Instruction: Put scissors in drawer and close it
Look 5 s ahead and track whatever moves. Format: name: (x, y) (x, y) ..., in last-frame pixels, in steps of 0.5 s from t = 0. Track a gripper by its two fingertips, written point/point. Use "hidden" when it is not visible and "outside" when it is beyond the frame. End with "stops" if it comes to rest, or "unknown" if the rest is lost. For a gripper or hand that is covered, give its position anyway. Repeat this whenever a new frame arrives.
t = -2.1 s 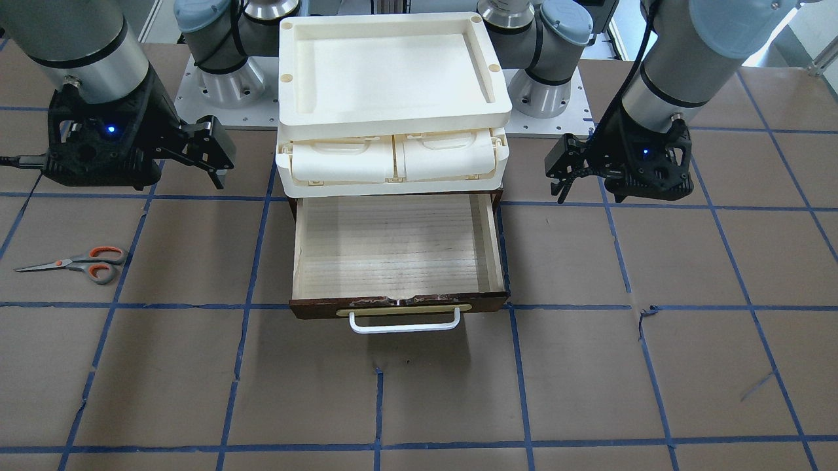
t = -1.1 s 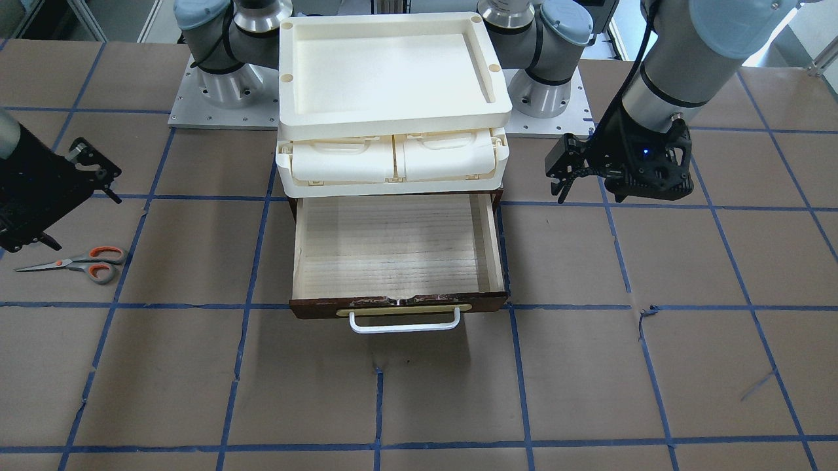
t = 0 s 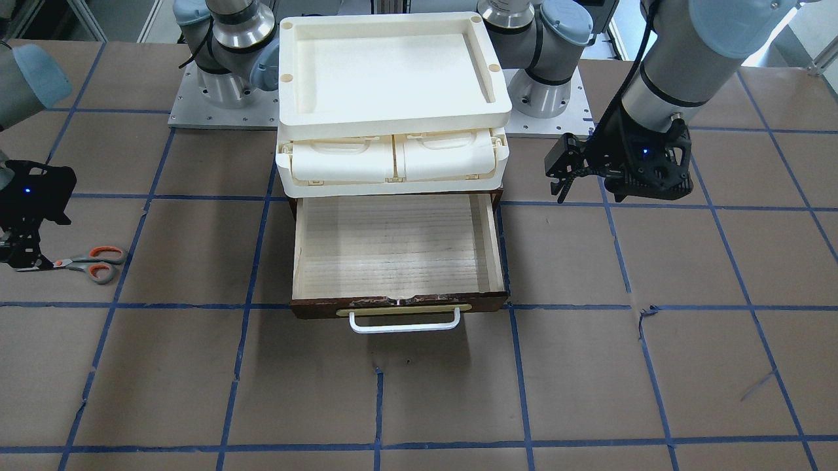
orange and grey scissors: (76, 266) (76, 266) (76, 266) (75, 266) (73, 266) (67, 269) (65, 282) (147, 283) (227, 284) (288, 279) (349, 274)
robot's right gripper: (66, 227)/(48, 268) (83, 241)/(72, 280) (81, 246)/(70, 283) (84, 250)/(75, 283) (81, 257)/(76, 275) (71, 261)/(66, 275) (54, 279)/(46, 295) (105, 286)/(95, 304) (242, 272)/(235, 291) (351, 255)/(348, 273) (389, 256)/(389, 273)

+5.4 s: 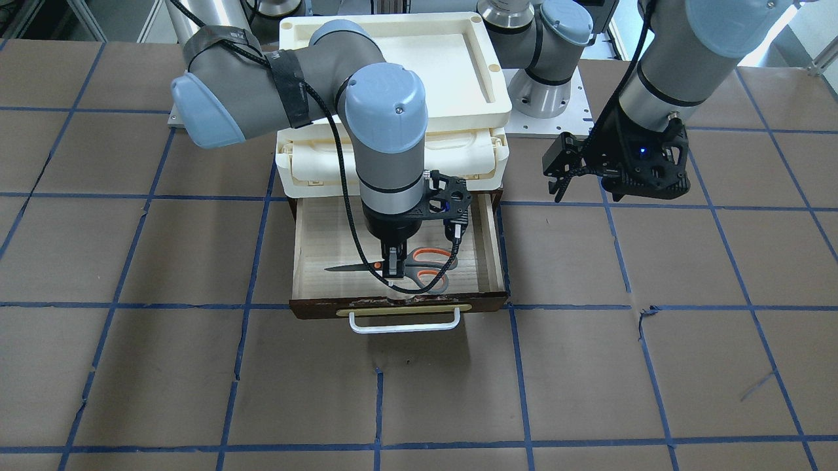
robot's right gripper: (398, 259)/(397, 275) (401, 257)/(401, 273) (400, 256)/(399, 272) (401, 256)/(401, 272) (404, 254)/(403, 271) (404, 255)/(403, 271) (407, 247)/(406, 275) (396, 240)/(388, 287) (327, 238)/(287, 284) (265, 201)/(194, 224) (231, 186)/(156, 194)

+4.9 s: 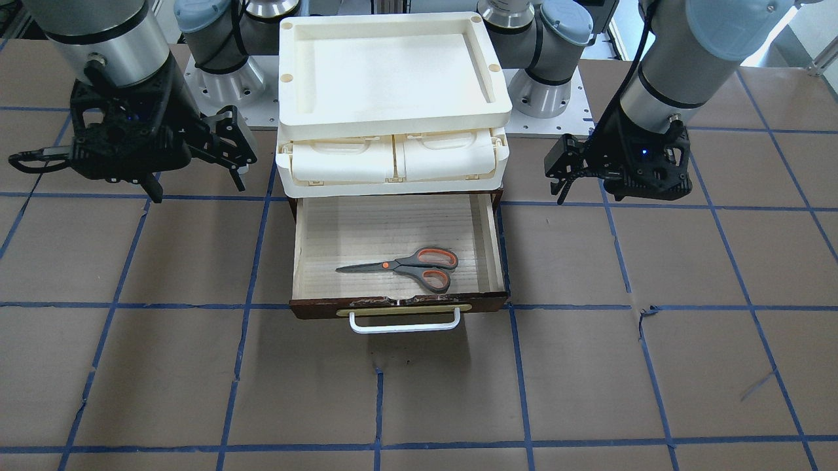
orange and grey scissors: (402, 268) (402, 268) (402, 268) (402, 268) (402, 268) (402, 268) (402, 268) (402, 268) (403, 260) (405, 251) (403, 237)
wooden drawer with white handle: (398, 256) (398, 256) (398, 256) (398, 256) (398, 256) (398, 256) (398, 256) (398, 256) (399, 250) (399, 242) (397, 228)
robot's left gripper: (612, 196)/(555, 191) (631, 202)/(572, 198) (668, 248)/(606, 246) (629, 311)/(571, 306) (588, 348)/(532, 343) (571, 354)/(518, 348) (555, 349)/(504, 344) (538, 333)/(489, 329) (528, 307)/(481, 306) (522, 284)/(475, 286) (511, 262)/(464, 265)
robot's right gripper: (240, 186)/(164, 197) (212, 182)/(137, 187) (211, 178)/(137, 178) (208, 174)/(133, 172) (212, 172)/(139, 171) (211, 156)/(138, 155) (209, 147)/(134, 152) (203, 168)/(127, 172) stops

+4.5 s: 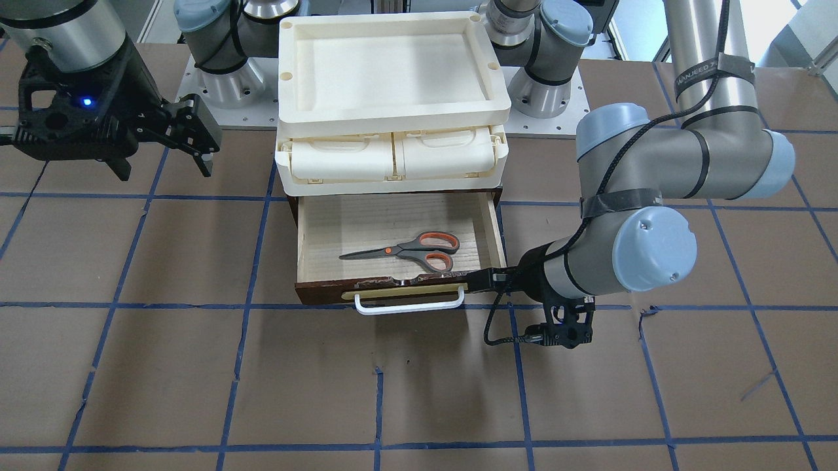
orange and grey scissors: (405, 251) (403, 237) (402, 226) (401, 216) (401, 206) hidden hidden hidden hidden hidden hidden
wooden drawer with white handle: (399, 242) (397, 228) (396, 218) (396, 210) (396, 202) (395, 192) (395, 186) stops
robot's left gripper: (522, 285)/(475, 286) (511, 262)/(464, 266) (510, 246)/(463, 249) (510, 233)/(463, 237) (510, 223)/(463, 227) (507, 209)/(462, 213) (506, 202)/(461, 206) (510, 209)/(464, 213) (581, 234)/(523, 231) (635, 206)/(572, 207) (633, 204)/(572, 206)

